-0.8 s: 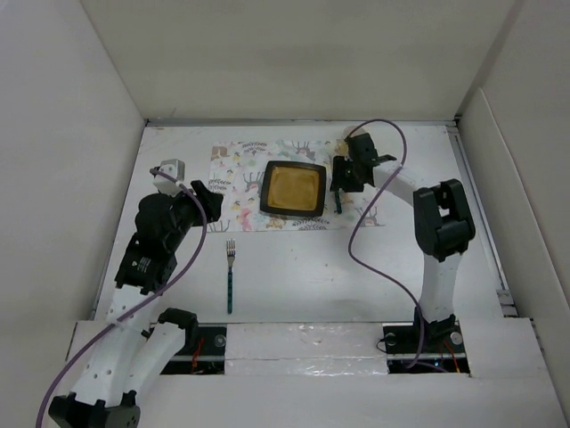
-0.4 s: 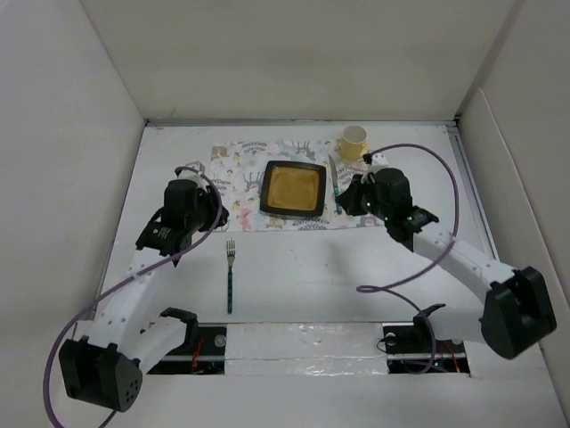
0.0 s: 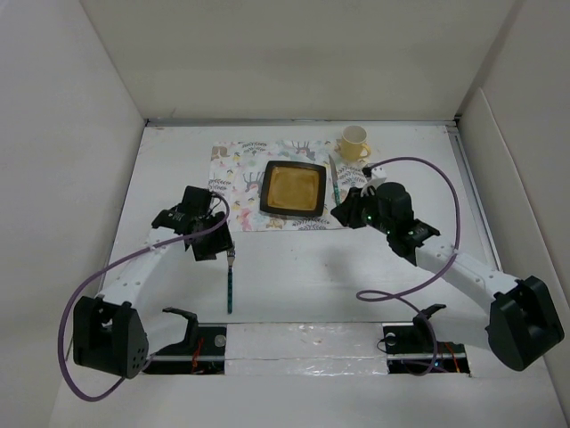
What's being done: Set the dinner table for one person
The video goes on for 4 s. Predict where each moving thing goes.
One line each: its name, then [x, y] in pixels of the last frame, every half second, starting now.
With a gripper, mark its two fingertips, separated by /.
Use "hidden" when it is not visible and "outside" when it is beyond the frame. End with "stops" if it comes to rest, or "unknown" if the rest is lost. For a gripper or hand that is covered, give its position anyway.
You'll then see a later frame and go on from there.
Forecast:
fork with teal handle: [230, 276] [230, 276] [229, 276] [227, 275] [240, 202] [239, 184] stops
robot's left gripper: [216, 256]/[233, 251] [216, 275]/[235, 270] [219, 275]/[232, 272] [225, 274]/[229, 273] [237, 191]/[241, 190] [239, 178]/[243, 178] [239, 180]/[243, 180] [230, 174]/[251, 172] [179, 160]/[215, 154]
robot's right gripper: [331, 211]/[335, 210] [331, 210]/[336, 209] [330, 211]/[335, 210] [330, 211]/[335, 210] [329, 211]/[334, 210] [326, 212]/[331, 211] [322, 218]/[328, 217] [326, 216]/[328, 216] [344, 188]/[354, 184]

